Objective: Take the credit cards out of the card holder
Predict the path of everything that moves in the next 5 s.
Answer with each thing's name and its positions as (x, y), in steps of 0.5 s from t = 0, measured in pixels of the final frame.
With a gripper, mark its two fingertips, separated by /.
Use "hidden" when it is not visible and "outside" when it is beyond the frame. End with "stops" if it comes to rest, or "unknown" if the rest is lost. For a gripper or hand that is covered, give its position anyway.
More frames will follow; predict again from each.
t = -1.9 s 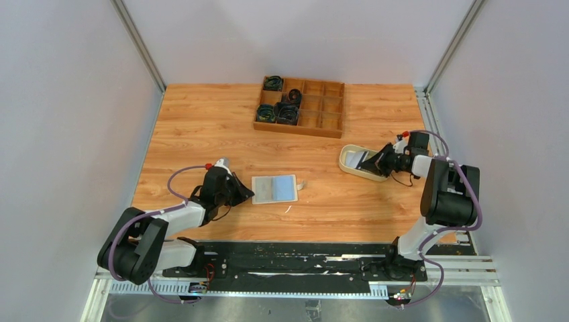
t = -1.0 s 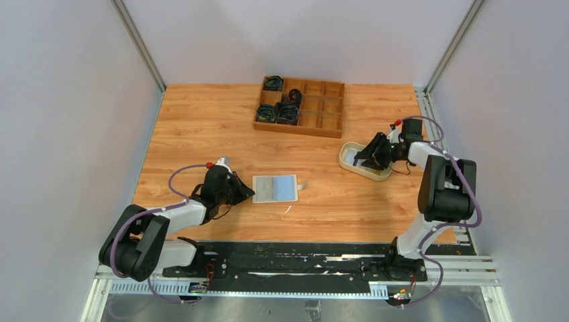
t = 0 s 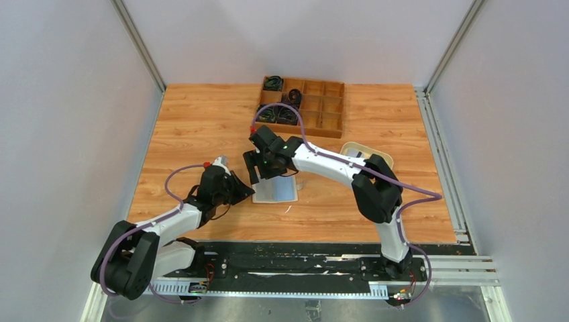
robot's right gripper: (251, 181)/(270, 175) (254, 188)/(272, 182) (255, 187)/(274, 179) (261, 190)/(280, 178) (257, 177)/(278, 163) (259, 185)/(274, 184) (254, 187)/(267, 189) (256, 186)/(271, 190) (252, 190)/(262, 194) (254, 193)/(263, 197) (256, 195)/(265, 200)

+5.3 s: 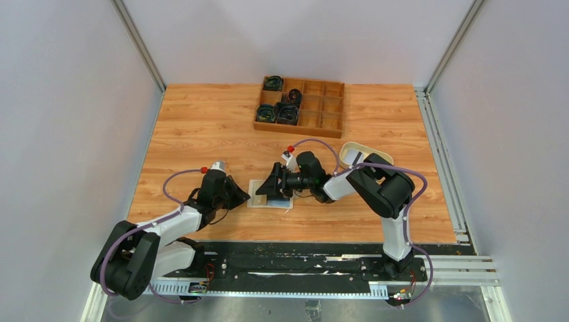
gold credit card: (260, 194) (265, 193) (269, 190) (278, 186) (325, 164) (361, 154) (376, 163) (381, 166) (379, 165) stops
robot's right gripper: (255, 193)/(263, 198) (259, 190)/(266, 196) (265, 190)/(268, 193) (273, 194)/(273, 194) (302, 177)/(302, 177) (373, 164)/(373, 164) (382, 175)/(382, 175) (382, 170)/(382, 170) (384, 167)/(384, 167) (386, 164)/(389, 170) (372, 141)/(383, 146)

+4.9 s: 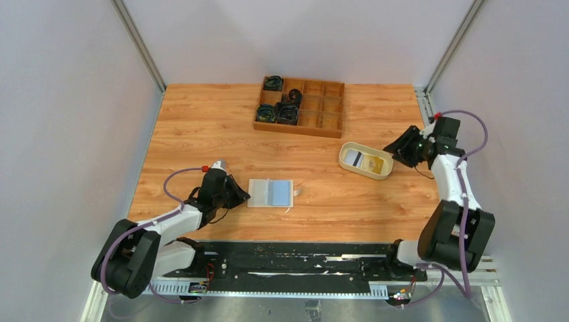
beige card holder: (270, 193) (269, 193) (267, 193) (266, 193) (266, 193) (269, 189) (275, 190) (277, 192) (284, 193) (290, 194) (292, 194)
robot's left gripper: (249, 195)/(249, 195) (247, 195)/(247, 195) (245, 195)/(245, 195) (244, 195)/(244, 195) (244, 195)/(244, 195) (251, 183)/(251, 183) (261, 189)/(269, 187) (265, 186)/(283, 181) (272, 191)/(288, 182) (278, 188)/(292, 177) (290, 195)/(305, 184)
robot's right gripper: (385, 149)/(392, 156) (321, 162)/(334, 162) (289, 186)/(301, 185) (290, 188)/(295, 188) (293, 189)/(293, 189) (290, 192)/(290, 192) (287, 190)/(287, 190) (293, 191)/(293, 191) (304, 192)/(304, 192) (305, 193)/(305, 193) (309, 191)/(309, 191)

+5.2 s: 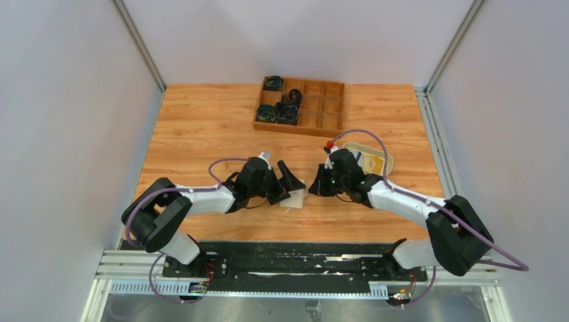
robot's left gripper: (289, 196)/(304, 185) (292, 197)/(303, 184) (290, 197)/(298, 186) (289, 197)/(296, 186) (289, 197)/(295, 186) (288, 197)/(295, 186) (288, 197)/(295, 186) (288, 197)/(295, 187) (289, 196)/(289, 196) stops
robot's right gripper: (309, 190)/(309, 190) (302, 190)/(302, 190) (296, 190)/(296, 190) (296, 193)/(296, 193) (290, 191)/(296, 191) (295, 191)/(303, 191) (299, 180)/(303, 180) (297, 185)/(303, 183) (302, 186)/(309, 184) (298, 186)/(305, 183) (303, 185)/(305, 184)

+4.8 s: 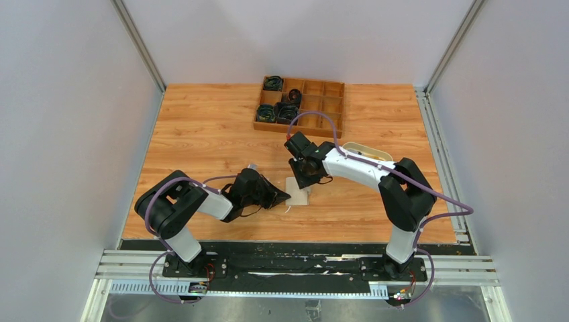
robot's left gripper: (289, 196)/(289, 196) (289, 196)/(289, 196) (289, 196)/(289, 196) (289, 196)/(289, 196) (289, 196)/(289, 196) (289, 196)/(289, 196) (289, 196)/(289, 196) (289, 196)/(289, 196) (289, 196)/(290, 196) (279, 184)/(295, 172) (231, 155)/(253, 150)
robot's right gripper: (300, 187)/(306, 185) (304, 184)/(304, 184) (300, 185)/(300, 185) (297, 188)/(297, 188) (300, 187)/(300, 187) (298, 188)/(298, 188) (298, 189)/(298, 189) (294, 191)/(294, 191) (283, 188)/(298, 184) (308, 172)/(326, 169) (325, 177)/(346, 175)

